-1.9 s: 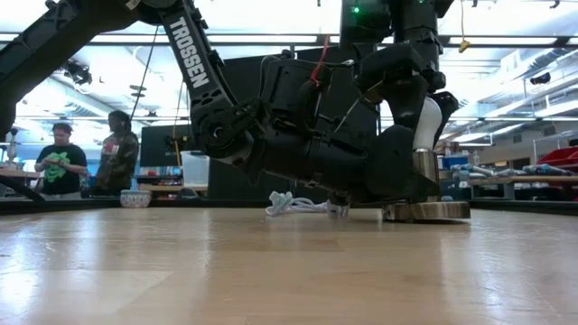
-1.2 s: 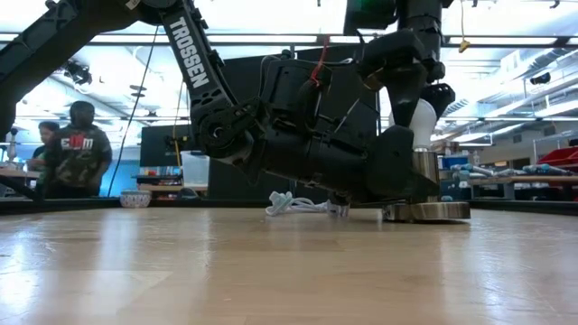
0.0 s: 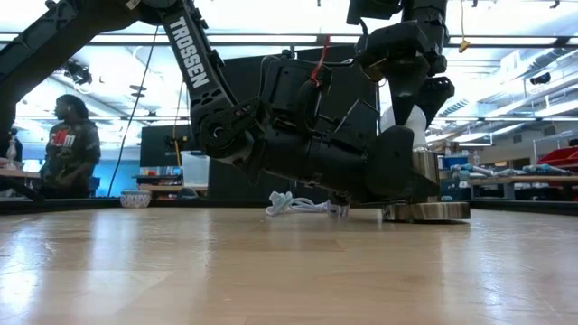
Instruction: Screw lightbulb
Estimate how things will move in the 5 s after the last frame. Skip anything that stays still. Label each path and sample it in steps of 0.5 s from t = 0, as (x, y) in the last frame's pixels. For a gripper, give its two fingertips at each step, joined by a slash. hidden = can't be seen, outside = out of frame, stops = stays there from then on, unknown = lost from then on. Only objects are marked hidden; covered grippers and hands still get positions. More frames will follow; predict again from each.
robot's right gripper: (401, 124)/(418, 136) (393, 112)/(409, 126) (408, 107)/(420, 120) (430, 103)/(418, 118) (431, 117)/(418, 132) (415, 114)/(404, 134) (409, 131)/(400, 147) (406, 143)/(398, 155) (419, 139)/(409, 152) (426, 143)/(411, 152) (421, 143)/(412, 153)

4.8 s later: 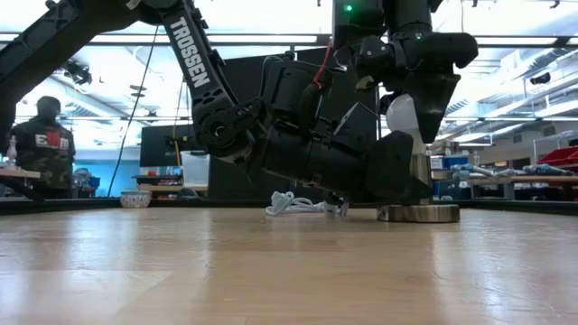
white light bulb: (412, 125) (407, 126) (400, 127) (400, 127) (403, 127) (422, 131) (512, 194) (522, 196) (531, 197) (536, 197) (537, 193)
metal lamp base with socket: (418, 193) (411, 192) stops
robot's left gripper: (412, 199)/(428, 197) (406, 199)/(423, 196) (397, 195)/(415, 192) (398, 194)/(417, 191) (398, 196)/(417, 193) (399, 196)/(417, 194) (398, 200)/(417, 199) (402, 203)/(423, 203) (399, 205)/(426, 206) stops
robot's right gripper: (427, 143)/(411, 153) (411, 145)/(414, 153) (387, 148)/(405, 153) (398, 151)/(414, 152) (401, 149)/(411, 152) (413, 130)/(398, 137) (453, 123)/(438, 130) (526, 148)/(507, 147) (544, 170)/(502, 166) (553, 199)/(509, 194) (561, 215)/(526, 211)

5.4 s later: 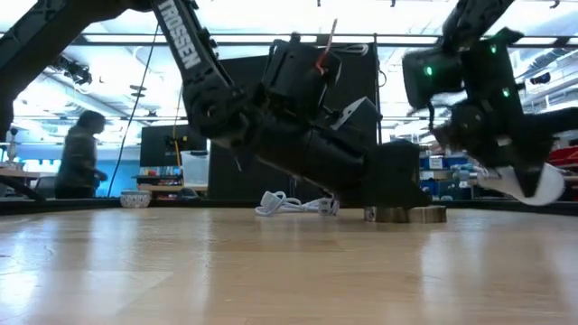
white light bulb: (527, 183) (486, 151) (470, 152) (492, 192) (535, 196) (539, 197) (520, 197) (494, 197) (467, 197) (455, 197) (446, 197)
metal lamp base with socket: (406, 193) (396, 192) (403, 194) (394, 194) (385, 194) stops
robot's left gripper: (398, 200)/(426, 204) (387, 197)/(413, 203) (393, 202)/(420, 206) (360, 192)/(377, 202) (346, 179)/(362, 191) (329, 177)/(341, 183) (298, 167)/(308, 167) (295, 170)/(305, 167) (289, 189)/(299, 185) stops
robot's right gripper: (530, 195)/(506, 193) (475, 155)/(462, 161) (455, 145)/(444, 153) (442, 141)/(431, 149) (502, 151)/(502, 155) (530, 151)/(530, 150) (553, 164)/(539, 163) (468, 163)/(475, 156) (458, 180)/(483, 176) (447, 196)/(478, 194) (431, 209)/(459, 208)

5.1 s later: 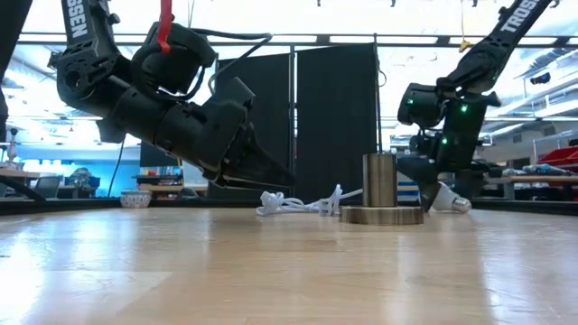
white light bulb: (443, 197) (440, 197) (434, 197) (421, 181) (396, 124) (394, 87) (396, 73) (390, 66) (383, 69) (381, 91) (379, 113)
robot's left gripper: (289, 192)/(297, 188) (287, 196)/(295, 193) (286, 196)/(294, 194) (286, 190)/(296, 188) (271, 135)/(277, 119) (327, 113)/(341, 97) (328, 124)/(342, 104) (329, 127)/(343, 104) (327, 130)/(341, 108) (316, 158)/(333, 146) (328, 149)/(343, 134)
robot's right gripper: (425, 211)/(453, 210) (429, 213)/(454, 210) (438, 215)/(451, 213) (418, 196)/(429, 196) (371, 142)/(380, 147) (383, 97)/(390, 104) (383, 92)/(387, 100) (380, 75)/(382, 85) (361, 90)/(363, 98) (353, 128)/(357, 133) (362, 145)/(366, 149)

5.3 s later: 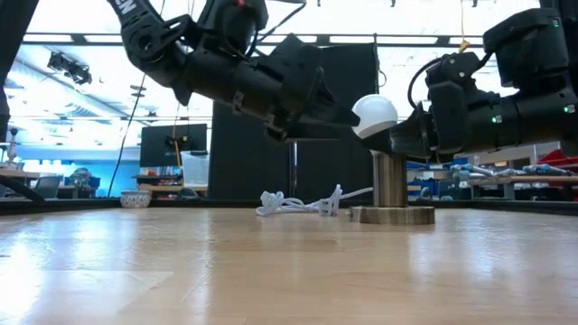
white light bulb: (377, 126) (383, 126) (389, 125) (394, 124) (396, 121) (396, 120) (395, 121) (413, 123) (410, 125) (401, 126) (394, 126)
metal lamp base with socket: (391, 194) (392, 194) (393, 194) (394, 194) (396, 194) (396, 194) (396, 194) (395, 194) (387, 194) (377, 194) (369, 194)
robot's left gripper: (342, 138)/(357, 127) (347, 140)/(359, 130) (378, 141)/(391, 132) (380, 140)/(393, 131) (382, 138)/(392, 133) (378, 143)/(388, 140) (379, 143)/(388, 139) (380, 144)/(389, 140) (374, 152)/(383, 149) (367, 158)/(376, 156) (366, 158)/(375, 155)
robot's right gripper: (363, 147)/(367, 151) (363, 147)/(367, 150) (364, 148)/(367, 150) (364, 146)/(367, 147) (367, 144)/(368, 146) (372, 148)/(367, 149) (374, 144)/(370, 146) (386, 134)/(381, 140) (372, 146)/(369, 148) (370, 142)/(366, 144) (368, 144)/(364, 146)

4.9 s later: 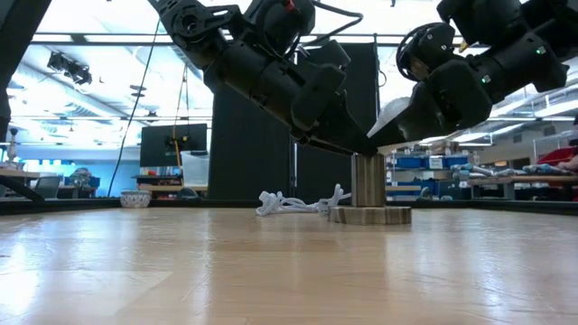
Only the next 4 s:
white light bulb: (394, 126) (393, 126) (390, 121) (381, 106) (381, 93) (375, 99) (374, 111) (385, 110) (400, 104)
metal lamp base with socket: (369, 194) (369, 194) (367, 194) (362, 194) (360, 194) (360, 194) (380, 194) (406, 194) (410, 194)
robot's left gripper: (366, 158)/(375, 156) (366, 157)/(375, 155) (364, 158)/(372, 157) (345, 130)/(350, 129) (326, 138)/(333, 137) (333, 173)/(341, 171) (351, 194)/(361, 195) (359, 182)/(370, 181) (374, 159)/(386, 155)
robot's right gripper: (368, 144)/(364, 146) (369, 145)/(364, 146) (366, 144)/(362, 145) (354, 124)/(350, 129) (366, 102)/(361, 113) (357, 107)/(352, 121) (363, 126)/(357, 139) (383, 128)/(375, 143) (400, 113)/(391, 129)

